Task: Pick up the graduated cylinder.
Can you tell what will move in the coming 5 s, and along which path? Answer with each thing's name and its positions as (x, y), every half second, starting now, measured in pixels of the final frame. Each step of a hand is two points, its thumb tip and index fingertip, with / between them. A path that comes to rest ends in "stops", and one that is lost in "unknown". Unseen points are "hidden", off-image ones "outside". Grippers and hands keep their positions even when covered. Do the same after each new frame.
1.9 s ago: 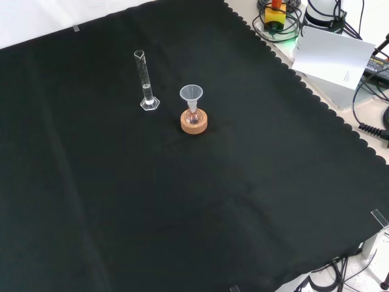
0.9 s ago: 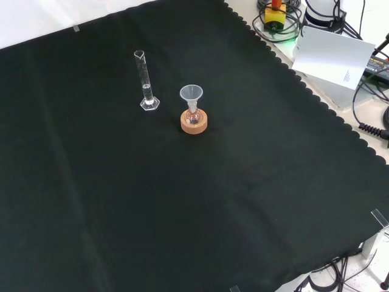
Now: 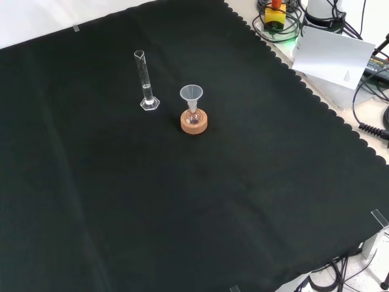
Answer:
robot hand: outside (153, 22)/(117, 15) (157, 34)/(118, 23) (159, 40)/(118, 27) (163, 49)/(120, 37) (164, 59)/(122, 50) (162, 66)/(122, 59) (162, 72)/(123, 68) (163, 77)/(126, 74) (161, 81)/(126, 80) (159, 82)/(127, 81)

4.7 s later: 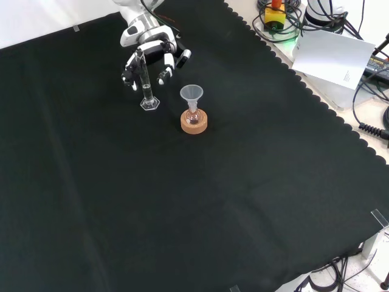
glass graduated cylinder: (145, 81) (145, 81) (145, 81) (145, 81) (145, 81) (145, 81) (143, 79) (143, 74) (147, 69) (153, 63) (159, 57)
robot hand: (160, 83)/(126, 82) (158, 83)/(127, 82) (157, 85)/(128, 84) (155, 85)/(129, 85) (154, 85)/(130, 85) (152, 84)/(130, 86) (149, 82)/(132, 84) (150, 80)/(133, 81) (154, 76)/(138, 75) (161, 71)/(143, 69) (168, 63)/(151, 63)

